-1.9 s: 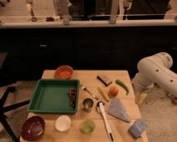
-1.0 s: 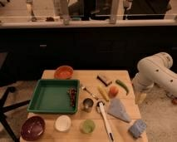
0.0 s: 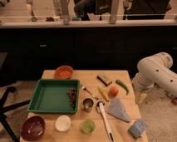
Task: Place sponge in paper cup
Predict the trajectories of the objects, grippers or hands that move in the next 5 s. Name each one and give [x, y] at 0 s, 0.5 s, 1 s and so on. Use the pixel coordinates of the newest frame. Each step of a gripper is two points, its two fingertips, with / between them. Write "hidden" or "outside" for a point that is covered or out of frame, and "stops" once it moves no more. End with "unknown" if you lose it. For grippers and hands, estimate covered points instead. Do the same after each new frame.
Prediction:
robot's right gripper: [137, 103]/[131, 83] [137, 103]/[131, 83] [137, 103]/[131, 83] [140, 106]/[132, 86] [146, 111]/[135, 90] [149, 121]/[137, 101] [154, 129]/[139, 109] [152, 133]/[136, 113] [149, 133]/[132, 114] [148, 133]/[132, 114] [149, 135]/[133, 116]

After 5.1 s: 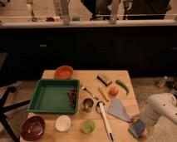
blue sponge: [137, 128] [137, 128] [137, 129] [136, 129] [135, 128] [133, 126] [130, 125] [127, 124] [124, 124] [115, 125] [107, 123]
robot's right gripper: [148, 135]/[132, 117] [148, 135]/[131, 118] [147, 135]/[132, 120] [142, 129]/[137, 124] [140, 126]/[139, 125] [138, 125]/[137, 124] [132, 121]/[131, 120] [130, 120]/[129, 119] [129, 121]/[128, 119] [119, 122]/[118, 120] [112, 120]/[112, 119]

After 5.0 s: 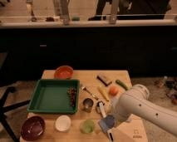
blue sponge: [107, 123] [97, 122] [96, 122] [93, 122] [86, 120] [77, 120] [69, 122] [65, 122] [62, 124] [61, 124] [60, 124]
robot's right gripper: [112, 120]/[112, 119] [103, 119]/[102, 117] [101, 118]/[100, 117] [100, 119]/[99, 118] [92, 117]/[91, 115] [83, 117]/[82, 115] [75, 119]/[75, 118] [72, 119]/[72, 117] [69, 121]/[69, 120] [64, 124]/[64, 122] [64, 122]/[64, 121]

